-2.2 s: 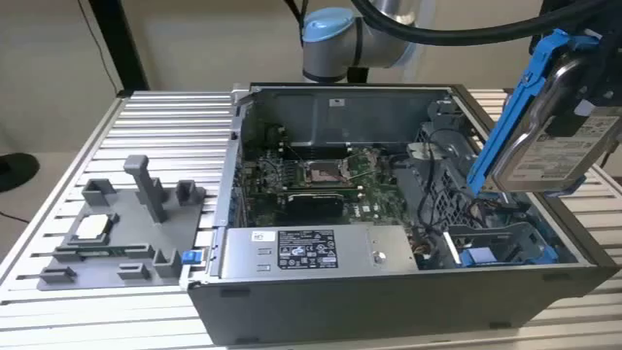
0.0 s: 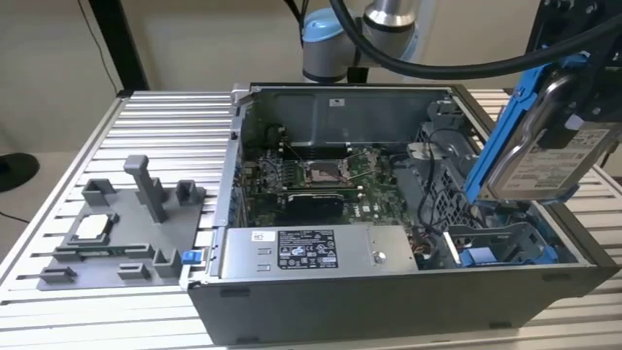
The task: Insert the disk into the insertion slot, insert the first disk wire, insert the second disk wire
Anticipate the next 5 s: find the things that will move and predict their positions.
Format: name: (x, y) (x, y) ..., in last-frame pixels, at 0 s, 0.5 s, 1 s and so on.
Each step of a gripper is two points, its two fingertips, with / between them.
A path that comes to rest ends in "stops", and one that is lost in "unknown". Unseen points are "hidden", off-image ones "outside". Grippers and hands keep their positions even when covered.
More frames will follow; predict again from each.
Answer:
hard disk in blue caddy: (559, 129) (557, 135) (554, 141) (552, 148) (550, 154) (548, 159) (546, 164) (544, 169) (542, 174) (539, 180) (535, 186)
gripper: (540, 135)/(540, 135) (539, 140)/(539, 140) (540, 147)/(540, 147) (539, 152)/(539, 152) (537, 159)/(537, 159) (533, 164)/(533, 164) (533, 168)/(533, 168) (532, 172)/(532, 172) (529, 176)/(529, 176) (525, 183)/(525, 183) (521, 189)/(521, 189)

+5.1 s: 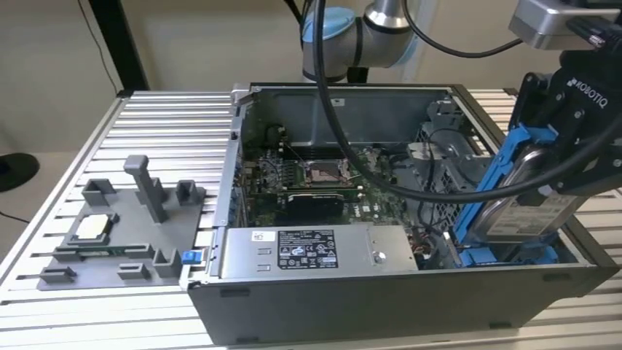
hard disk in blue caddy: (535, 188) (532, 194) (529, 200) (527, 205) (524, 212) (507, 237) (485, 266) stops
gripper: (520, 190)/(520, 190) (518, 194)/(518, 194) (514, 200)/(514, 200) (509, 205)/(509, 205) (508, 207)/(508, 207) (497, 172)/(537, 233) (496, 172)/(536, 233) (504, 174)/(545, 235) (512, 176)/(554, 236) (508, 176)/(550, 236) (507, 176)/(547, 236)

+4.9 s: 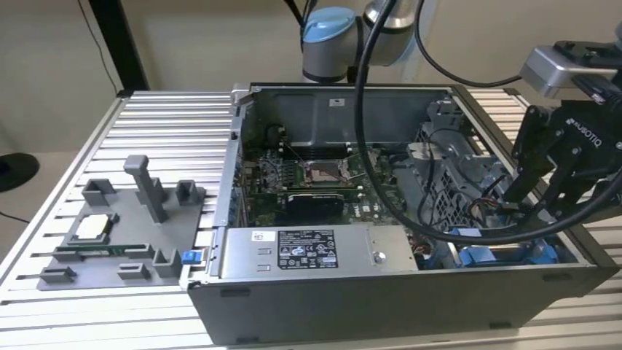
gripper: (507, 177)/(547, 236) (507, 175)/(547, 234) (507, 172)/(545, 230) (505, 173)/(541, 230) (500, 171)/(535, 227) (501, 172)/(535, 228) (501, 174)/(535, 229) (510, 206)/(510, 206) stops

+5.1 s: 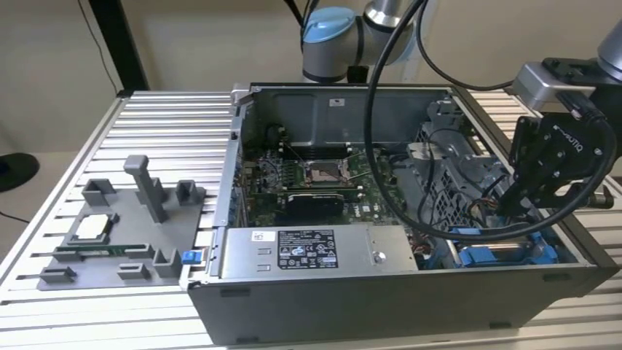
multicoloured disk wire with black connector: (490, 207) (490, 207) (490, 207) (491, 208) (495, 209) (498, 210) (500, 212) stops
gripper: (509, 206)/(509, 206) (508, 206)/(508, 206) (508, 206)/(508, 206) (509, 209)/(509, 209) (513, 210)/(513, 210) (516, 211)/(516, 211) (518, 213)/(518, 213) (518, 216)/(518, 216) stops

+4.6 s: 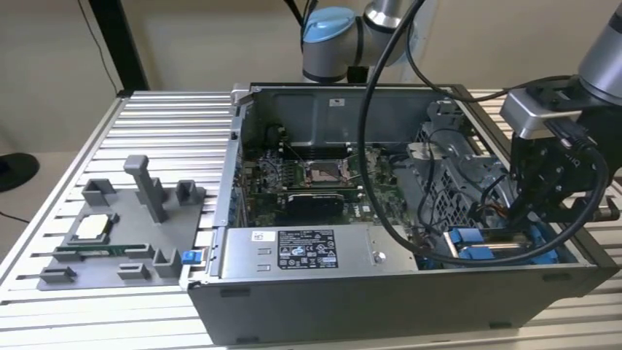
gripper: (517, 218)/(517, 218) (517, 219)/(517, 219) (516, 220)/(516, 220) (516, 220)/(516, 220) (516, 221)/(516, 221) (515, 221)/(515, 221) (515, 221)/(515, 221) (515, 222)/(515, 222) (514, 224)/(514, 224) (508, 213)/(522, 234) (501, 193)/(537, 249)

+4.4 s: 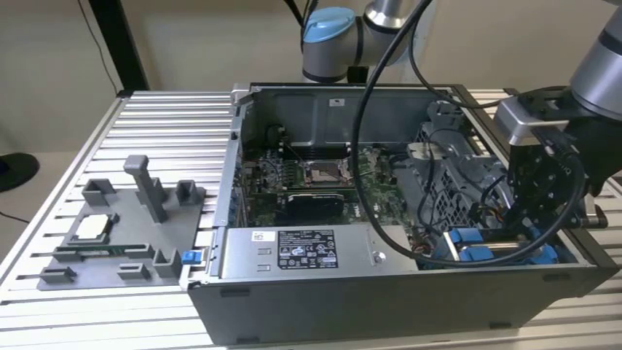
gripper: (513, 225)/(513, 225) (501, 193)/(537, 249) (502, 192)/(538, 248) (507, 184)/(545, 241) (511, 179)/(549, 236) (518, 177)/(558, 233) (520, 175)/(560, 230) (520, 172)/(560, 226) (514, 170)/(553, 223) (518, 169)/(558, 221) (520, 168)/(559, 221)

